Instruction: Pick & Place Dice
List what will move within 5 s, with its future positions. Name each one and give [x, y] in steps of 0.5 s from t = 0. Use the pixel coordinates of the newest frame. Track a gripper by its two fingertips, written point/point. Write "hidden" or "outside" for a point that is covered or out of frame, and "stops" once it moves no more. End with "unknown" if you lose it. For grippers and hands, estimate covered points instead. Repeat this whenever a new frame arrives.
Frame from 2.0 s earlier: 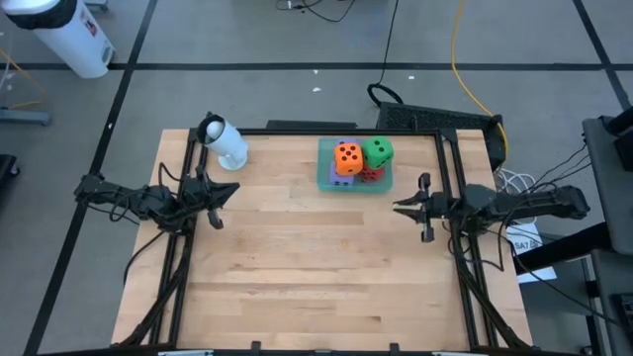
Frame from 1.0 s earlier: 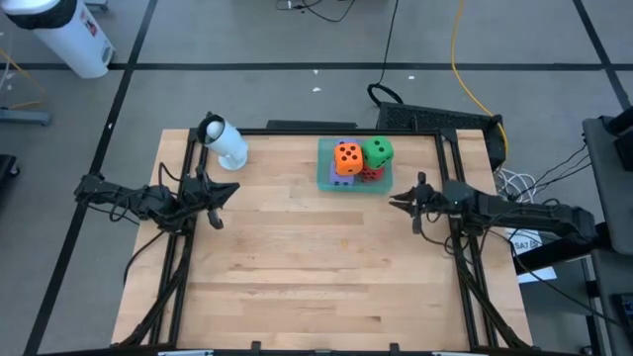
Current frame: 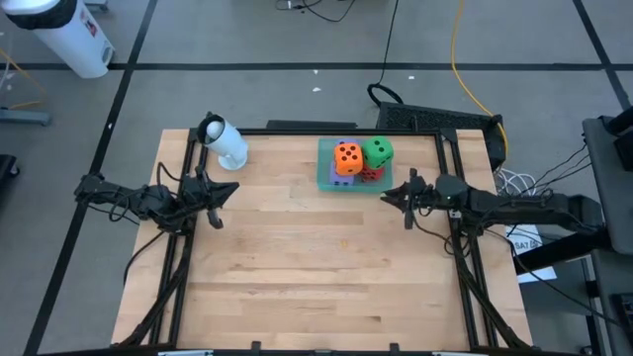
small translucent greenish die: [383, 195] [363, 189] [363, 184] [363, 181] hidden hidden hidden hidden hidden [360, 185] [360, 186]
robot's left gripper: [239, 183]/[239, 185] [239, 183]/[239, 185] [239, 184]/[240, 185] [239, 184]/[240, 185] [239, 184]/[240, 185] [239, 184]/[240, 185] [239, 184]/[240, 185] [239, 184]/[240, 185] [239, 183]/[239, 184] [251, 188]/[251, 189] [289, 205]/[289, 205]
robot's right gripper: [382, 196]/[382, 193] [362, 191]/[363, 189] [361, 186]/[362, 183] [363, 183]/[365, 180] [367, 181]/[369, 178] [366, 184]/[369, 180] [364, 186]/[369, 179] [360, 189]/[366, 178] [356, 191]/[361, 180] stops

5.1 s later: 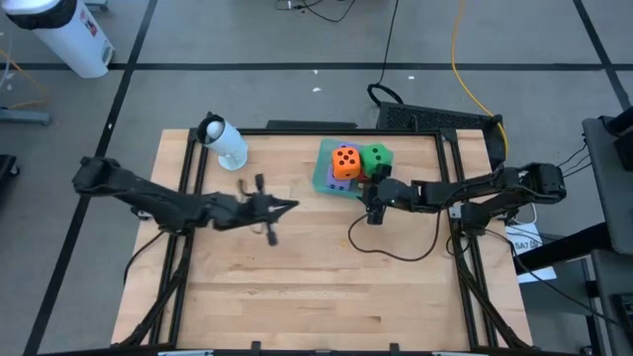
small translucent greenish die: [360, 186] [360, 186] hidden hidden hidden hidden hidden hidden hidden [374, 190] [374, 190]
robot's left gripper: [299, 202]/[299, 202] [351, 201]/[351, 201] [360, 191]/[360, 191] [361, 186]/[361, 186] [360, 183]/[360, 183] [338, 185]/[338, 185] [276, 200]/[276, 200] [252, 190]/[252, 190] [255, 187]/[255, 187] [251, 187]/[251, 187] [248, 188]/[248, 188]
robot's right gripper: [357, 196]/[359, 183] [356, 196]/[359, 182] [355, 195]/[358, 181] [353, 193]/[356, 180] [352, 193]/[355, 180] [352, 193]/[356, 180] [346, 194]/[350, 180] [353, 197]/[355, 185] [375, 201]/[376, 197] [392, 208]/[392, 208] [401, 208]/[401, 208]

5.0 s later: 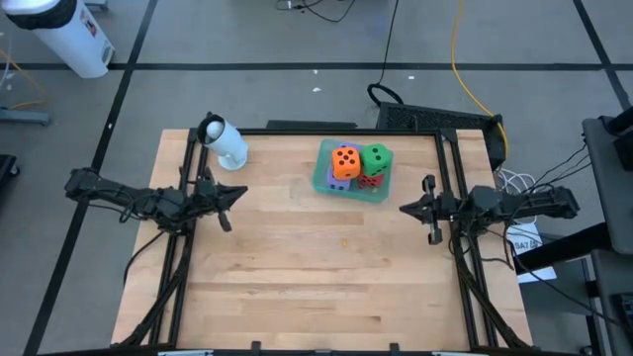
robot's right gripper: [401, 208]/[401, 208] [404, 207]/[404, 207] [402, 211]/[402, 211] [398, 208]/[398, 208] [398, 205]/[398, 205] [399, 203]/[399, 203] [399, 203]/[399, 203] [401, 201]/[401, 199] [396, 208]/[396, 204] [377, 219]/[378, 214] [362, 234]/[363, 229]

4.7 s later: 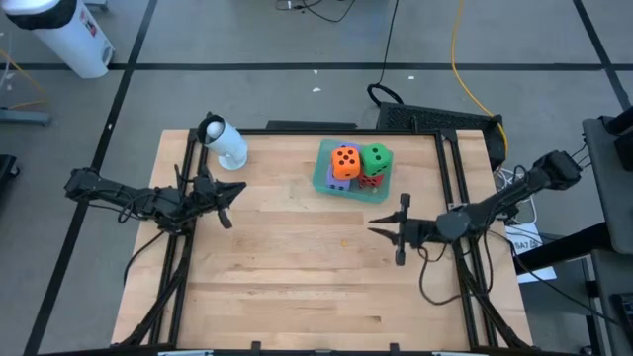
robot's right gripper: [370, 227]/[370, 222] [360, 231]/[361, 225] [353, 253]/[353, 243] [346, 259]/[344, 241] [350, 254]/[347, 237] [342, 248]/[340, 232] [344, 251]/[342, 235] [345, 252]/[342, 236] [344, 248]/[342, 234] [344, 243]/[343, 238] [344, 242]/[343, 238]

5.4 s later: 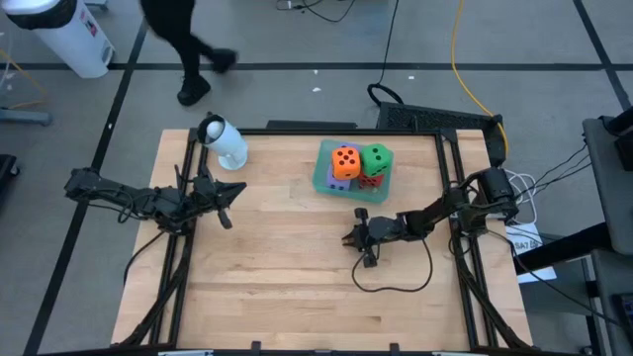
small translucent yellow die: [344, 241] [356, 207] [375, 213] [395, 229] [396, 223] [383, 205] [372, 199] stops
robot's right gripper: [342, 242]/[342, 239] [348, 209]/[348, 205] [369, 203]/[370, 199] [399, 230]/[397, 226] [397, 231]/[395, 227] [383, 214]/[382, 210] [369, 198]/[370, 195] stops

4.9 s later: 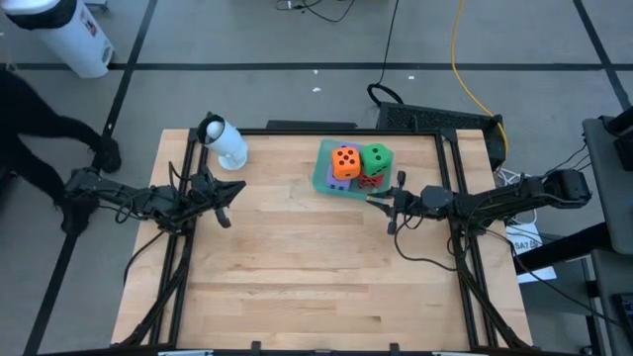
small translucent yellow die: [369, 198] [369, 198] [371, 191] [371, 192] [369, 192] [372, 185] hidden hidden hidden [362, 186] [362, 186]
robot's left gripper: [246, 182]/[246, 183] [246, 182]/[246, 184] [252, 184]/[253, 186] [290, 193]/[290, 194] [344, 186]/[344, 187] [366, 187]/[366, 187] [370, 185]/[370, 185] [372, 184]/[372, 184] [364, 178]/[364, 178] [300, 179]/[300, 179] [253, 181]/[253, 181]
robot's right gripper: [366, 199]/[367, 195] [366, 199]/[367, 195] [367, 190]/[368, 186] [368, 193]/[369, 190] [366, 192]/[367, 189] [366, 184]/[368, 179] [364, 186]/[366, 179] [362, 186]/[364, 180] [364, 181]/[366, 174] [385, 204]/[385, 204] [402, 194]/[402, 194]

